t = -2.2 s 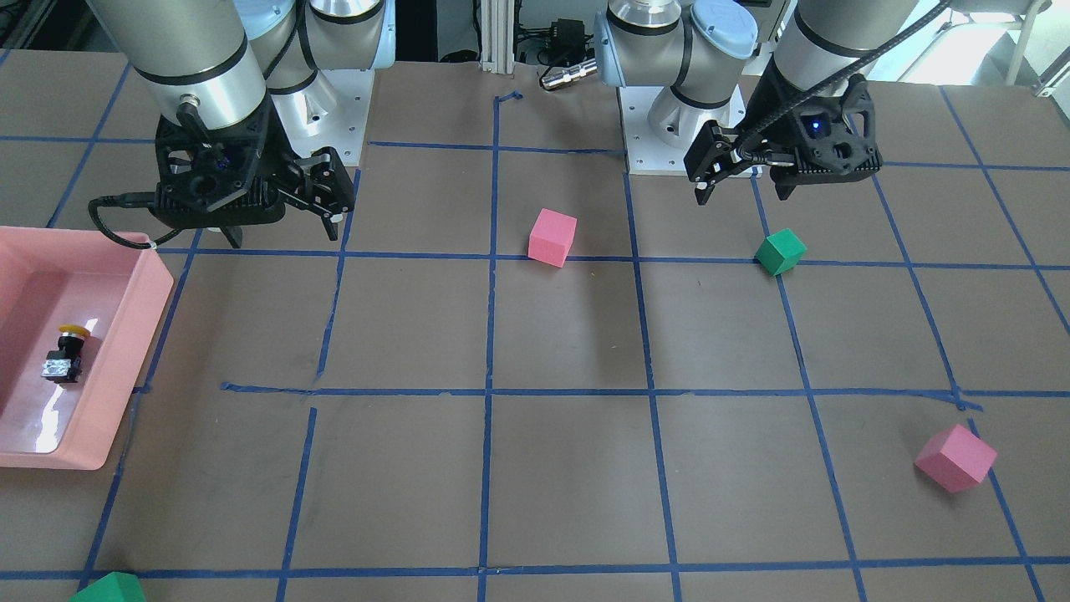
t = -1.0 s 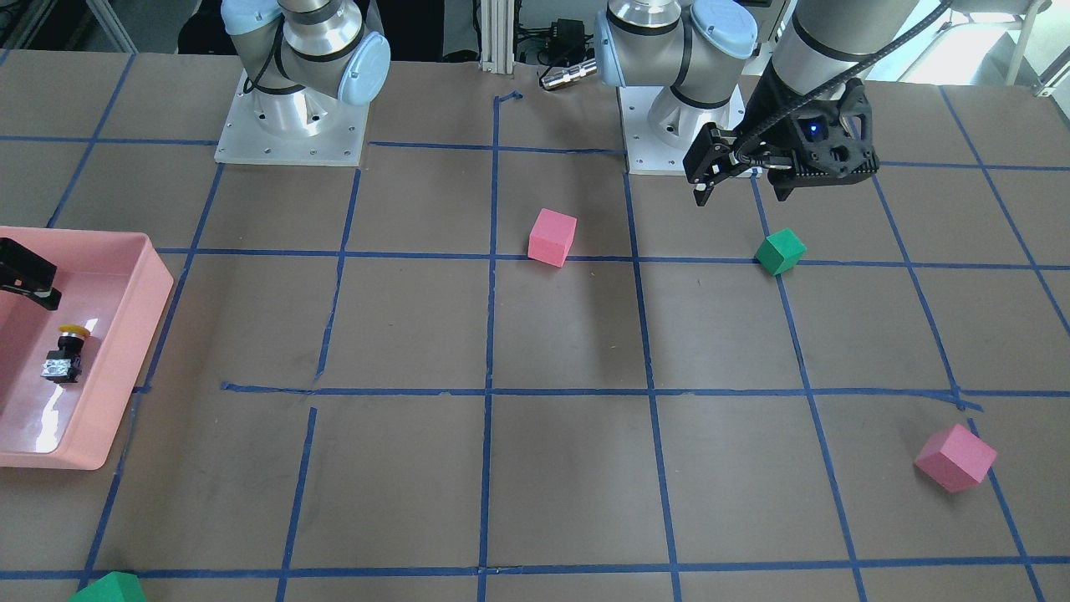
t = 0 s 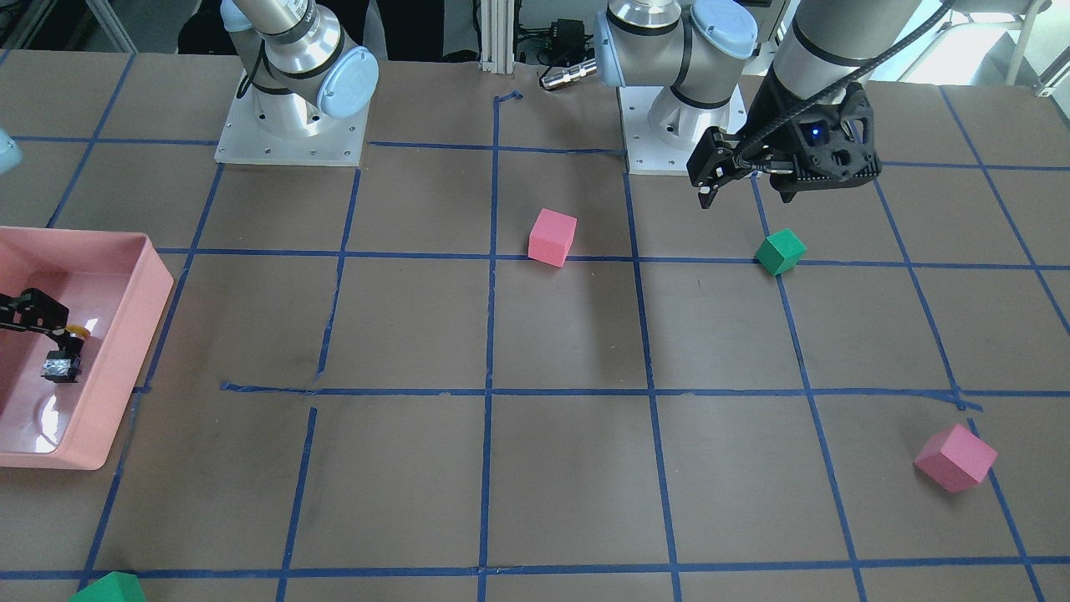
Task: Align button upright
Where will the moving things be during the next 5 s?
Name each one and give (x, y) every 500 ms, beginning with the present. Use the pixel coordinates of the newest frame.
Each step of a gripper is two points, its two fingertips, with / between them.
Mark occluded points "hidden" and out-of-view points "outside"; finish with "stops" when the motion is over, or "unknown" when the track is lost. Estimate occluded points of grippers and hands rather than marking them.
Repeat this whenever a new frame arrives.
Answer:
yellow-capped black push button: (65, 355) (65, 355) (65, 355) (65, 355) (65, 355) (65, 355) (65, 355) (62, 356) (43, 353) (23, 350) (157, 362)
robot's right gripper: (65, 342)/outside (74, 341)/(7, 353) (74, 341)/(6, 352) (77, 348)/(11, 356) (89, 353)/(26, 360) (95, 357)/(33, 364) (98, 361)/(37, 368) (88, 369)/(41, 374) (79, 372)/(51, 375) (55, 363)/(24, 367) (76, 361)/(39, 367)

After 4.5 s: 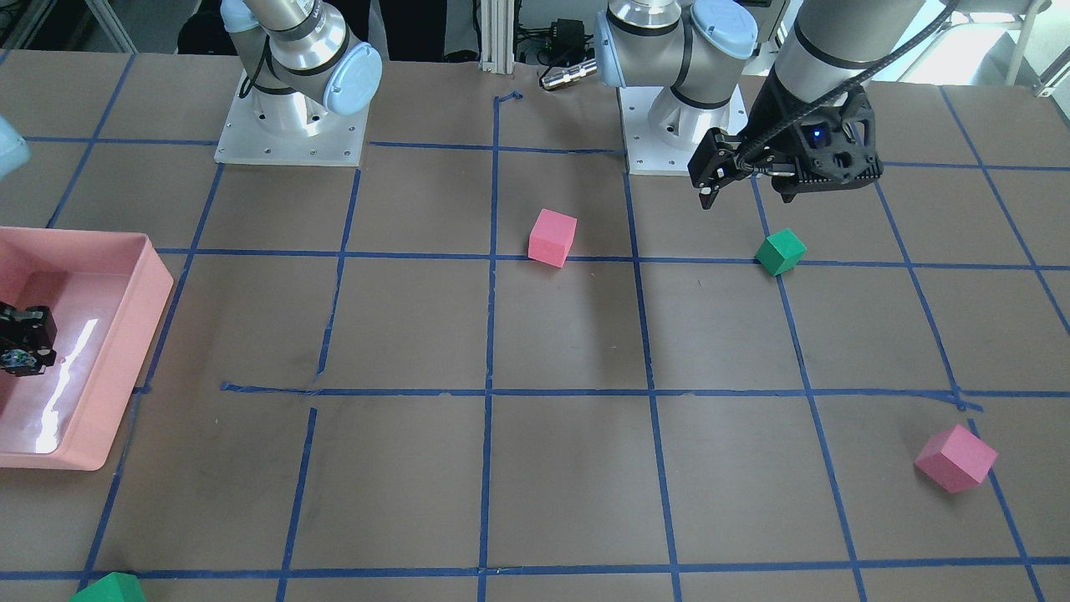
yellow-capped black push button: (22, 350) (168, 363) (303, 376) hidden hidden hidden hidden hidden hidden hidden (500, 386)
robot's left gripper: (780, 197)/(707, 203) (780, 198)/(707, 205) (779, 198)/(706, 205) (779, 199)/(706, 205) (779, 199)/(706, 205) (777, 200)/(704, 206) (775, 201)/(703, 207) (787, 213)/(713, 221) (764, 222)/(693, 226) (722, 221)/(653, 222) (675, 244)/(611, 243)
robot's right gripper: (51, 362)/(19, 366) (88, 363)/(51, 368) (334, 384)/(300, 388) (497, 392)/(467, 395) (532, 405)/(505, 408) (526, 405)/(500, 409) (518, 398)/(492, 401) (523, 395)/(484, 399) (498, 365)/(430, 368) (399, 282)/(317, 281) (328, 224)/(239, 226)

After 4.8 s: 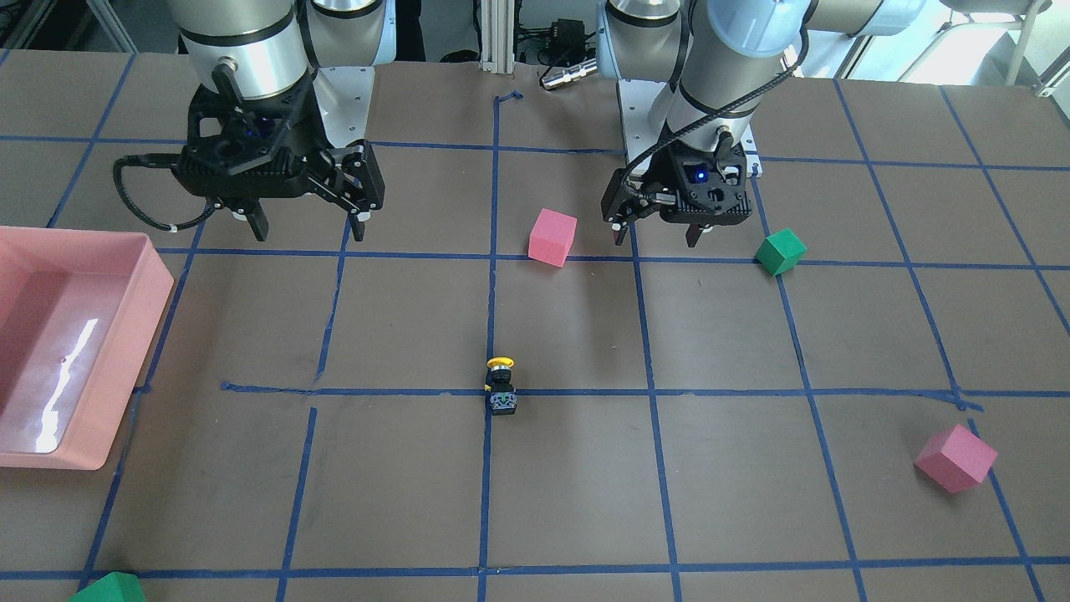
robot's left gripper: (687, 242)/(621, 241) (668, 234)/(605, 232) (647, 222)/(587, 221) (621, 254)/(561, 250) (584, 282)/(527, 275) (565, 315)/(508, 305) (548, 344)/(491, 333) (540, 369)/(482, 359) (533, 380)/(478, 370) (508, 380)/(483, 375) (504, 373)/(483, 370)
robot's right gripper: (354, 234)/(266, 234) (314, 221)/(226, 226) (311, 218)/(223, 223) (305, 220)/(216, 224) (290, 224)/(199, 225) stops

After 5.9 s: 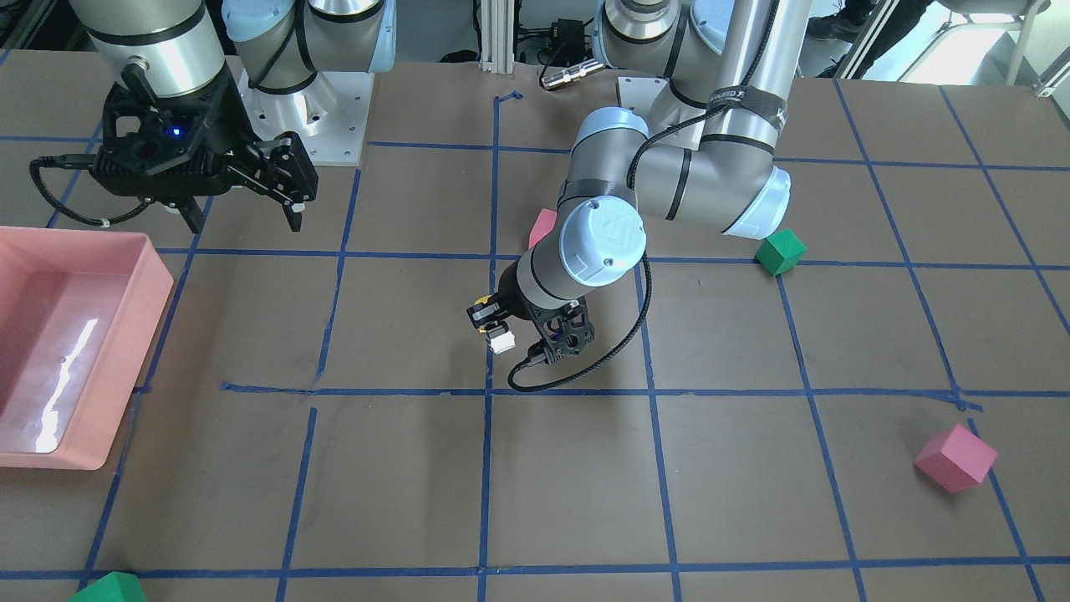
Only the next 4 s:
robot's left gripper: (500, 314)/(482, 322) (491, 306)/(479, 321) (498, 299)/(488, 315) (503, 299)/(494, 315) (506, 305)/(497, 323) (521, 298)/(500, 347) (578, 323)/(553, 373) (725, 304)/(667, 329) (838, 241)/(762, 262)

